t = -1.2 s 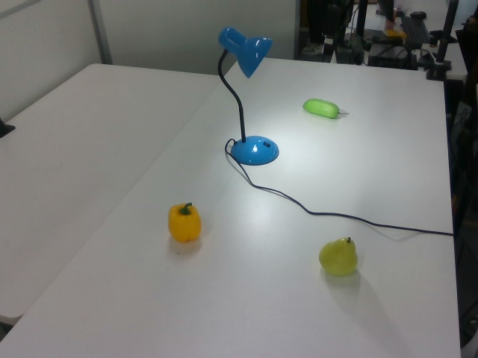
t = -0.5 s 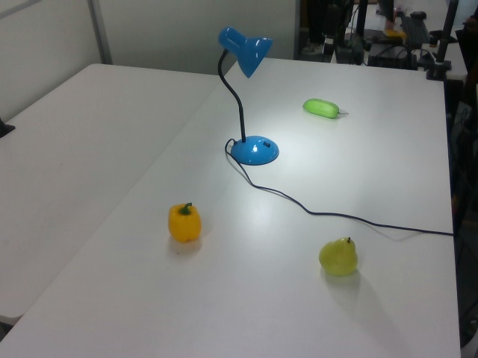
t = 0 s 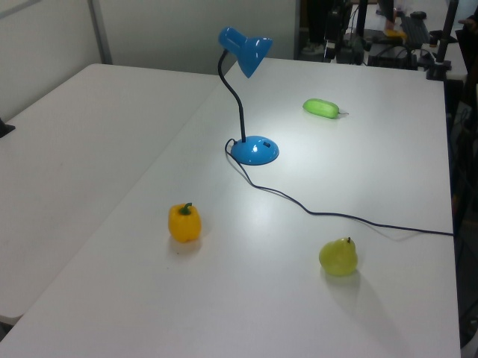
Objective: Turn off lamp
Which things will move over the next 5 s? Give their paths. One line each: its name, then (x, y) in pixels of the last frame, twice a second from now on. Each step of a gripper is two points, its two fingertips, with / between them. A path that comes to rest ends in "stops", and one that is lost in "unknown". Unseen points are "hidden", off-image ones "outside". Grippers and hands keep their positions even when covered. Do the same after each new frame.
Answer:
gripper: (334, 51)/(328, 58) (331, 57)/(331, 57) (331, 58)/(331, 58) (335, 70)/(335, 70) (342, 89)/(342, 89) (333, 112)/(333, 113) (317, 124)/(317, 124) (297, 132)/(297, 132) (280, 129)/(280, 129) (268, 133)/(268, 133) (266, 137)/(266, 137)

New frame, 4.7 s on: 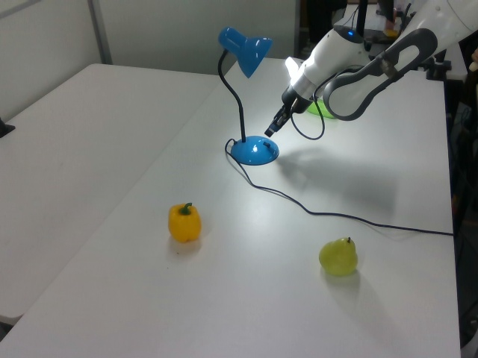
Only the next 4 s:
gripper: (267, 135)/(267, 135) (266, 139)/(266, 139) (267, 140)/(267, 140) (268, 142)/(268, 143) (268, 143)/(268, 143) (298, 146)/(297, 146) (338, 111)/(333, 122) (353, 63)/(344, 74) (336, 48)/(326, 58)

